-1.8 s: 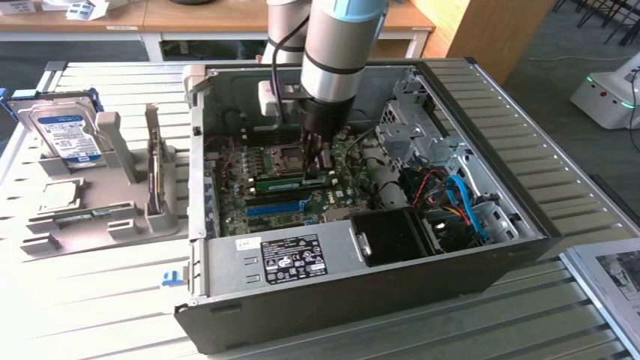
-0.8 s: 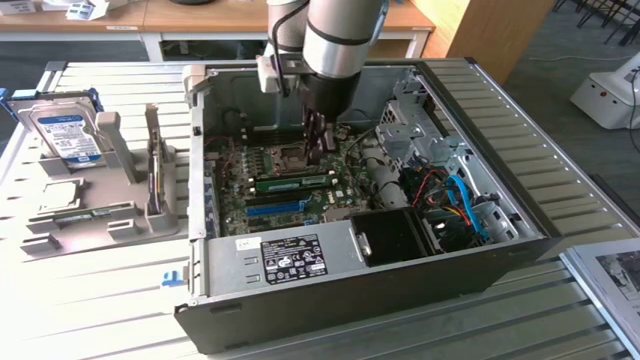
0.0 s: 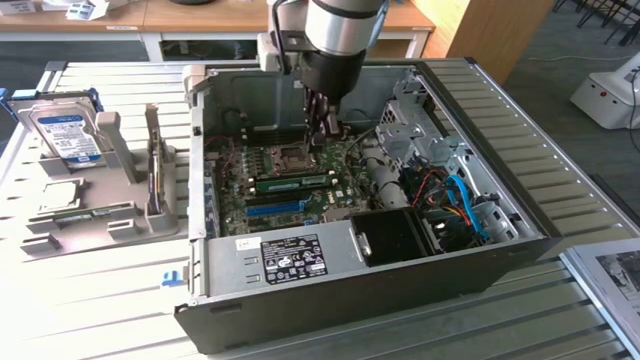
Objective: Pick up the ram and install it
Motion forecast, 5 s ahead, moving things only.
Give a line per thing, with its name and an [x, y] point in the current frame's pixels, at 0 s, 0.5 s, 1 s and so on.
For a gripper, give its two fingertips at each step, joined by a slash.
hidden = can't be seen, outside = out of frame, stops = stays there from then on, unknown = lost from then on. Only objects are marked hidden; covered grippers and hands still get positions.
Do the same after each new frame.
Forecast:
gripper: [308, 152]/[307, 147] [308, 147]/[307, 142] [309, 141]/[308, 136] [309, 138]/[308, 133] [309, 138]/[308, 133] [309, 138]/[308, 133] [309, 138]/[308, 133] [310, 137]/[309, 132] [311, 136]/[310, 131] [313, 136]/[312, 131] [318, 134]/[317, 129]

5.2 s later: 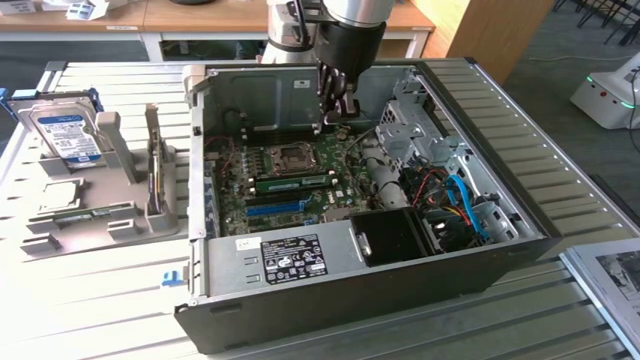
gripper: [320, 134]/[319, 129] [323, 134]/[322, 129] [327, 133]/[326, 128] [330, 133]/[329, 128] [333, 133]/[332, 128] [333, 135]/[332, 130] [332, 139]/[331, 134] [331, 143]/[330, 138] [330, 147]/[329, 142] [330, 151]/[329, 146] [330, 155]/[329, 150]

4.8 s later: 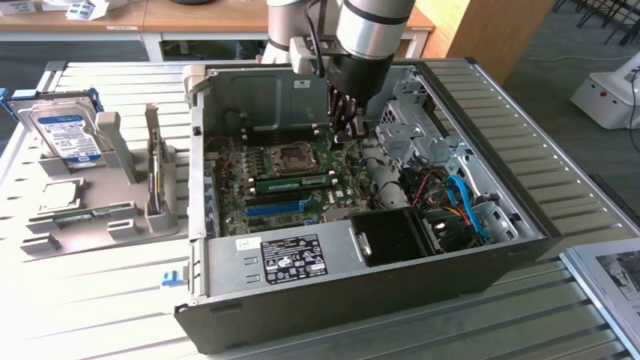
gripper: [330, 153]/[329, 148] [329, 157]/[328, 152] [328, 161]/[327, 156] [328, 164]/[327, 159] [328, 167]/[327, 162] [327, 170]/[326, 165] [327, 172]/[326, 167] stops

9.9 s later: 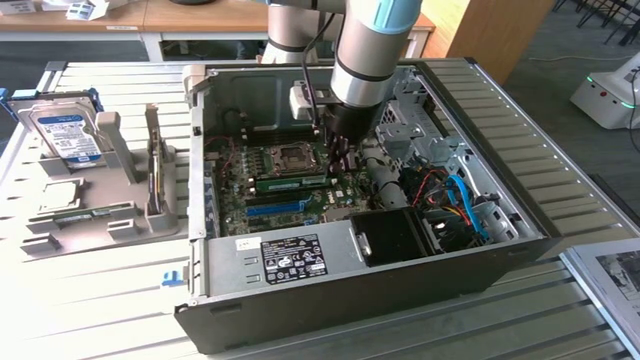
gripper: [327, 182]/[326, 177] [327, 183]/[326, 178] [327, 183]/[326, 178] [327, 183]/[326, 178] [327, 183]/[326, 178] [327, 182]/[326, 177] [327, 179]/[326, 175] [328, 177]/[327, 172] [325, 177]/[323, 172] [319, 176]/[318, 171] [309, 176]/[308, 171]

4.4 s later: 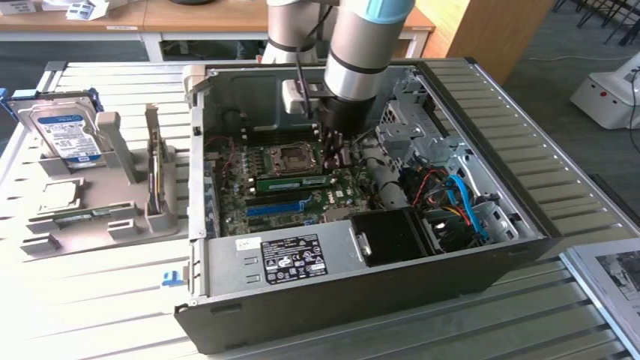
gripper: [321, 176]/[320, 171] [311, 176]/[310, 171] [301, 176]/[300, 171] [292, 177]/[291, 172] [282, 177]/[281, 172] [279, 178]/[278, 173] stops

